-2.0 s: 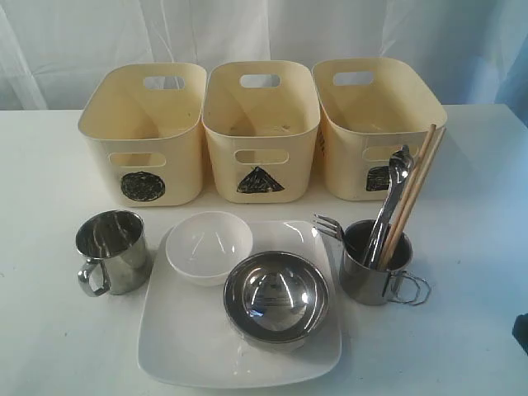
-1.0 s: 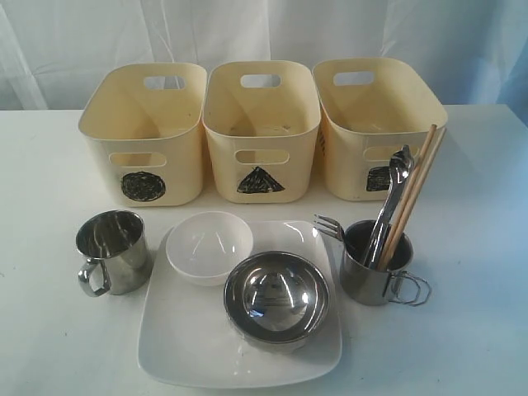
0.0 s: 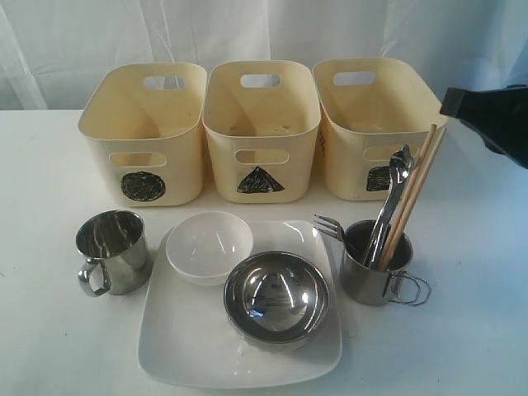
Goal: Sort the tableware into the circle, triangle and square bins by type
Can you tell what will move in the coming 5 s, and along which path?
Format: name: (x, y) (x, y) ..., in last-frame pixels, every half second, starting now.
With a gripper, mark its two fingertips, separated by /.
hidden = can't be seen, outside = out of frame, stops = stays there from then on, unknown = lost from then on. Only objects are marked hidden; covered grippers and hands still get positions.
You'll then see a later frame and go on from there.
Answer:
wooden chopstick: (410, 206) (410, 206) (410, 206) (410, 206) (408, 206) (408, 206) (408, 206) (407, 206) (406, 206) (407, 204) (412, 186)
black robot gripper: (441, 112)/(449, 91) (440, 127)/(450, 103) (439, 143)/(451, 114) (437, 150)/(451, 120) (432, 144)/(448, 117) (427, 140)/(446, 112) (428, 137)/(446, 110) (428, 134)/(444, 108) (426, 137)/(438, 111) (425, 133)/(439, 108) (435, 107)/(452, 83)

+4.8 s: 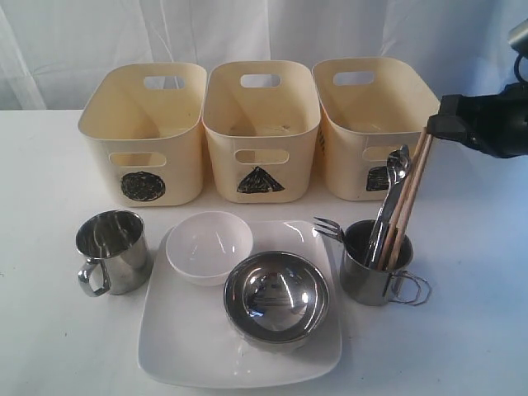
wooden chopstick: (410, 200) (414, 163) (411, 120) (367, 69) (321, 35) (293, 26) (277, 41) (257, 93) (236, 134) (247, 135) (252, 139)
black robot gripper: (427, 127)/(441, 104) (446, 77)/(467, 51) (457, 25)/(476, 9) outside outside outside (293, 6)/(294, 0) (285, 12)/(284, 2) (292, 37)/(288, 22) (368, 93)/(366, 70) (418, 116)/(413, 92)

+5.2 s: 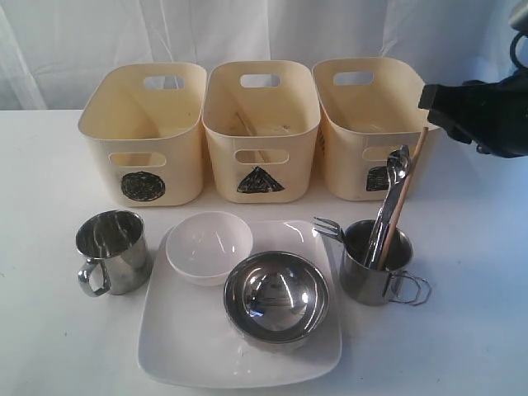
wooden chopstick: (400, 206) (400, 206) (400, 206) (400, 206) (402, 207) (407, 209) (414, 187) (423, 150) (431, 112) (368, 57) (316, 57)
black robot gripper: (429, 118)/(421, 98) (428, 139)/(413, 119) (422, 147)/(405, 126) (413, 153)/(397, 128) (411, 143)/(394, 117) (414, 150)/(392, 122) (433, 128)/(412, 101) (463, 85)/(447, 63) (493, 42)/(481, 26) (429, 4)/(417, 0) (347, 7)/(339, 0)

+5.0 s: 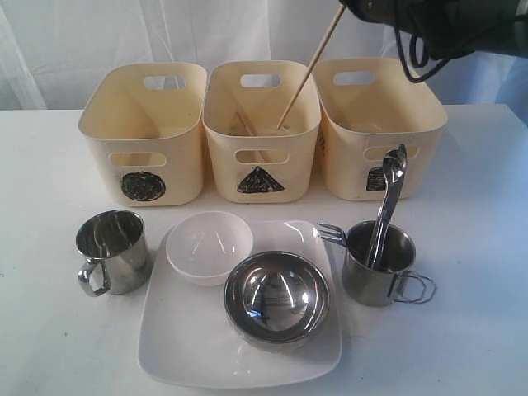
wooden chopstick: (316, 57) (287, 89) (269, 109) (271, 111) (275, 113) stops
steel fork: (353, 251) (353, 251) (353, 251) (353, 251) (353, 251) (353, 251) (353, 251) (353, 251) (353, 251) (353, 246) (353, 236)
black robot gripper: (347, 7)/(339, 0) (301, 24)/(287, 10) (289, 22)/(277, 10) (349, 4)/(345, 0) (418, 54)/(415, 43) (460, 176)/(455, 151) (362, 215)/(353, 200) (346, 264)/(335, 254) (344, 266)/(334, 257) (341, 255)/(331, 245) (347, 236)/(338, 225)

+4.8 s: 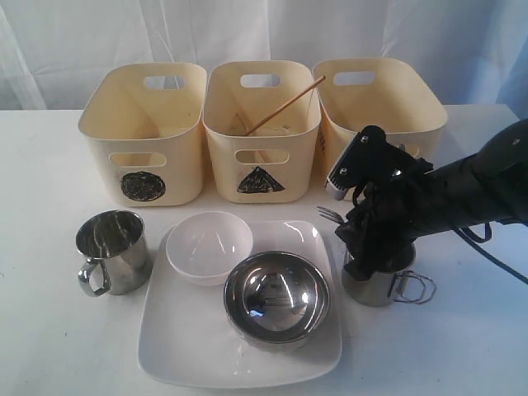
wooden chopstick: (275, 113) (275, 113) (275, 113) (275, 113) (275, 113) (275, 113) (274, 115) (270, 125) (266, 134) (263, 142) (264, 142)
steel fork: (353, 238) (353, 233) (357, 208) (358, 177) (349, 118) (328, 73) (270, 89) (264, 113) (257, 137) (252, 157) (252, 157)
steel table knife: (386, 215) (388, 215) (393, 216) (397, 217) stops
long steel spoon: hidden hidden hidden (403, 223) (409, 227) (414, 230) stops
black robot gripper: (345, 241)/(337, 230) (350, 228)/(340, 217) (350, 220)/(345, 190) (348, 201)/(349, 157) (335, 136)/(343, 98) (315, 88)/(325, 54) (275, 106)/(269, 65) (273, 91)/(271, 58) (272, 76)/(273, 50) (288, 70)/(291, 48) (356, 94)/(359, 70)

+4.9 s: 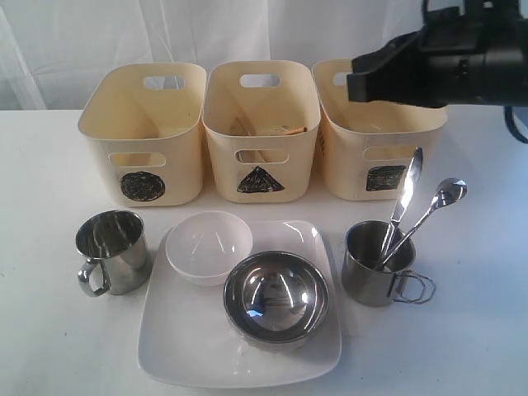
wooden chopstick: (266, 140) (260, 145) (254, 150) stops
steel table knife: (398, 217) (398, 217) (398, 217) (398, 217) (400, 218) (396, 217) (398, 182) (393, 159) (390, 126) (366, 90) (333, 66)
long steel spoon: (414, 230) (414, 230) (414, 230) (414, 230) (418, 231) (420, 245) stops
black robot gripper: (349, 89)/(353, 64) (377, 109)/(375, 89) (404, 128)/(397, 114) (402, 149)/(391, 133) (403, 165)/(383, 147) (398, 171)/(374, 150) (400, 137)/(380, 117) (398, 109)/(383, 90) (401, 68)/(390, 48) (383, 35)/(370, 16) (356, 21)/(340, 7)

